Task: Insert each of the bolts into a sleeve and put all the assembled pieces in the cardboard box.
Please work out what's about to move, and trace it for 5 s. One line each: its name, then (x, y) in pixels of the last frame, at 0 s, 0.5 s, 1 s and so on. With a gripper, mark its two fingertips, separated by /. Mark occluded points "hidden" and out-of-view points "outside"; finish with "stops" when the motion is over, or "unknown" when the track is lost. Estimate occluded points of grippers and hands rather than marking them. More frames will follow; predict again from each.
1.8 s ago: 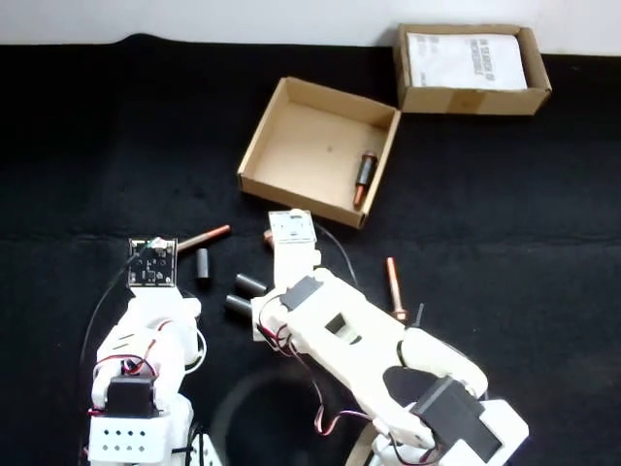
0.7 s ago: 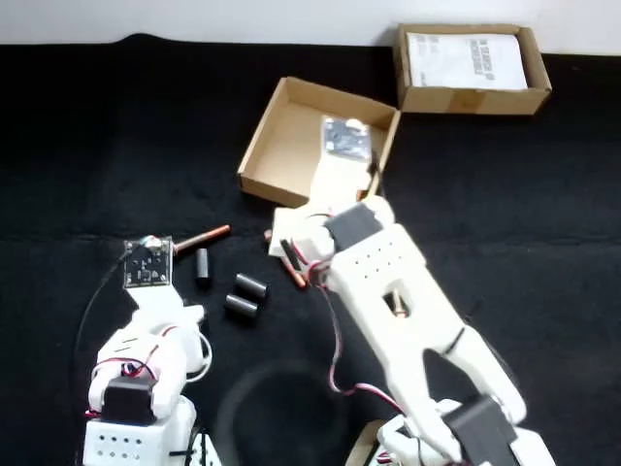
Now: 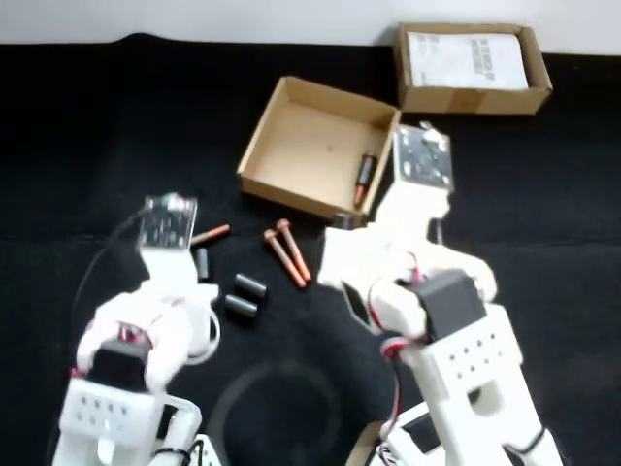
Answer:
black cylindrical sleeve: (342, 229) (431, 234) (508, 279) (547, 307) (586, 336) (578, 339) (571, 331) (564, 327) (560, 326) stops
copper flanged bolt: hidden (395, 290) (395, 290) hidden hidden (407, 286) (412, 287) (407, 289) (400, 290) (385, 292) (386, 293)
left gripper: (190, 280)/(201, 282) (255, 272)/(268, 278) (303, 254)/(304, 283) (343, 275)/(354, 280) (382, 295)/(404, 276) (389, 296)/(409, 282) (393, 296)/(408, 283) (394, 288)/(417, 271) (389, 289)/(414, 271) (370, 289)/(399, 270) (370, 290)/(401, 270)
right gripper: (327, 235)/(353, 234) (413, 236)/(440, 245) (487, 275)/(514, 294) (526, 300)/(551, 322) (566, 326)/(588, 350) (558, 330)/(581, 353) (550, 323)/(575, 345) (544, 318)/(569, 340) (540, 317)/(565, 339) stops

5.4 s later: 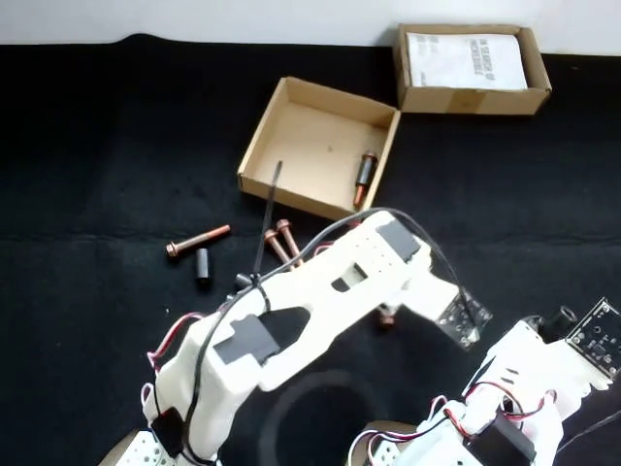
black cylindrical sleeve: (558, 324) (558, 324) (547, 315) (499, 276) (441, 249) (380, 233) (376, 211) (376, 211) (373, 212) (370, 215) (367, 220)
copper flanged bolt: (386, 293) (384, 296) hidden hidden hidden hidden (311, 169) (363, 128) (362, 145) (366, 157) (373, 166)
left gripper: (373, 297)/(398, 280) (377, 287)/(389, 280) (392, 270)/(400, 275) (375, 223)/(382, 233) (343, 194)/(352, 203) (297, 163)/(310, 167) (306, 147)/(319, 148) (361, 113)/(376, 118) (357, 131)/(375, 139) (361, 142)/(380, 152) (370, 148)/(388, 158)
right gripper: (539, 317)/(564, 338) (539, 317)/(564, 338) (527, 310)/(553, 329) (481, 274)/(507, 288) (423, 249)/(450, 258) (365, 236)/(391, 239) (358, 215)/(386, 215) (358, 215)/(386, 215) (355, 217)/(383, 215) (352, 220)/(379, 218) (349, 223)/(376, 223)

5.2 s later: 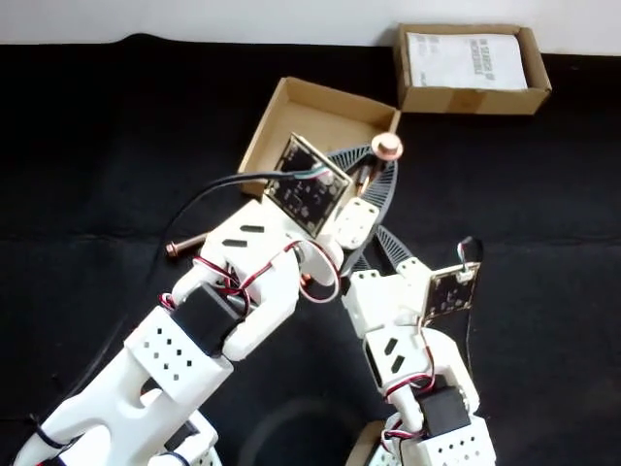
black cylindrical sleeve: (366, 221) (366, 221) (366, 221) (366, 222) (364, 224) (362, 224) (361, 227) (363, 225) (352, 175) (334, 112) hidden
copper flanged bolt: (376, 169) (376, 180) (376, 182) (378, 183) (366, 219) (362, 226) (361, 230) (362, 228) (351, 179) (334, 121) (338, 142)
left gripper: (374, 150)/(392, 161) (371, 161)/(389, 173) (371, 163)/(389, 175) (375, 165)/(393, 177) (354, 202)/(384, 228) (327, 212)/(385, 255) (256, 205)/(287, 223) (187, 218)/(195, 219) (168, 237)/(176, 238) (172, 244)/(180, 245) (171, 252)/(180, 253)
right gripper: (347, 224)/(375, 224) (347, 224)/(375, 224) (347, 224)/(375, 224) (347, 224)/(375, 224) (347, 224)/(374, 224) (344, 223)/(372, 224) (344, 226)/(371, 227) (346, 223)/(374, 224) (335, 178)/(364, 177) (320, 124)/(347, 122) (327, 141)/(350, 140)

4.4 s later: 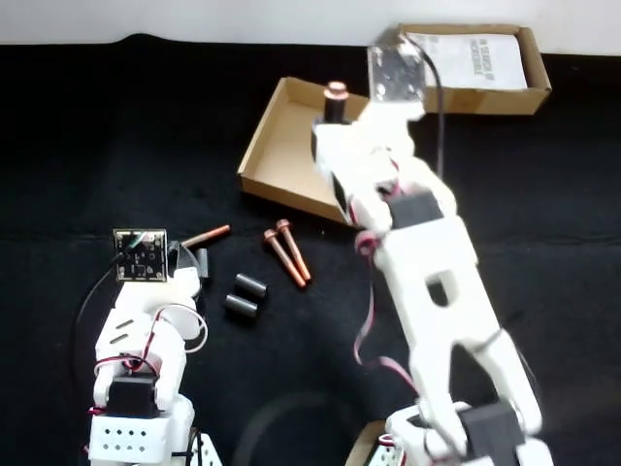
black cylindrical sleeve: (334, 112) hidden hidden hidden hidden hidden hidden (341, 182) stops
copper flanged bolt: (334, 116) (337, 138) hidden hidden hidden hidden hidden (342, 186) stops
left gripper: (172, 243)/(180, 244) (171, 250)/(180, 251) (171, 253)/(180, 254) (146, 252)/(155, 253) (105, 250)/(114, 250) (64, 249)/(73, 248) (17, 282)/(26, 278) (12, 320)/(19, 313) (6, 340)/(13, 332) stops
right gripper: (318, 120)/(346, 118) (325, 138)/(349, 136) (327, 164)/(353, 162) (323, 168)/(351, 164) (317, 151)/(346, 147) (311, 134)/(342, 130) (248, 194)/(277, 183) (260, 283)/(285, 266) (246, 279)/(273, 261) (242, 290)/(267, 270) (239, 300)/(261, 275)

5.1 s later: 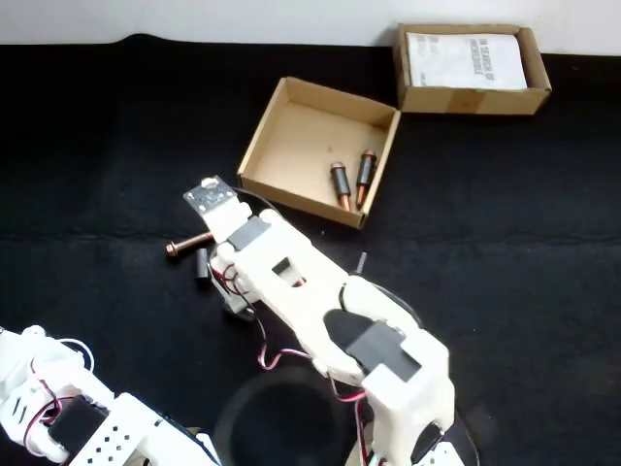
black cylindrical sleeve: hidden hidden hidden hidden hidden (395, 270) (398, 332) (400, 321) (408, 311) (411, 306) (411, 302)
left gripper: (6, 340)/(13, 332) (6, 340)/(13, 332) (20, 338)/(27, 330) (43, 334)/(51, 328) (119, 297)/(128, 294) (189, 277)/(198, 278) (209, 297)/(219, 300) (224, 262)/(239, 264) (236, 258)/(254, 261) (250, 255)/(275, 258) (265, 250)/(296, 253)
right gripper: (239, 301)/(259, 275) (240, 296)/(255, 275) (256, 264)/(272, 250) (280, 215)/(300, 206) (316, 208)/(343, 204) (375, 266)/(408, 268) (382, 329)/(411, 330) (383, 316)/(412, 320) (393, 305)/(422, 311) (396, 300)/(424, 307) (396, 296)/(424, 303)

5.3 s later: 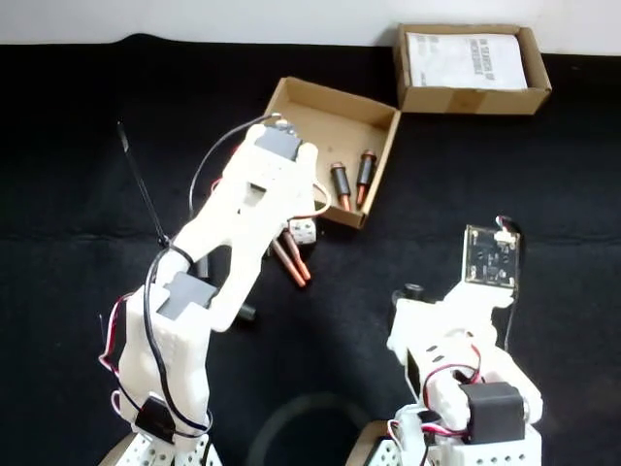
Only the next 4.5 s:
copper flanged bolt: (284, 258) (281, 260) (278, 261) (276, 263) (262, 272) (260, 285) (260, 290) stops
copper flanged bolt: (294, 249) (291, 251) (288, 253) (285, 254) (273, 265) (277, 273) (282, 274) stops
left gripper: (274, 247)/(310, 249) (270, 248)/(304, 250) (266, 249)/(299, 250) (262, 250)/(293, 250) (256, 258)/(283, 260) (254, 256)/(298, 258) (250, 266)/(303, 276) (262, 261)/(316, 271) (267, 262)/(320, 268) (270, 267)/(304, 271)

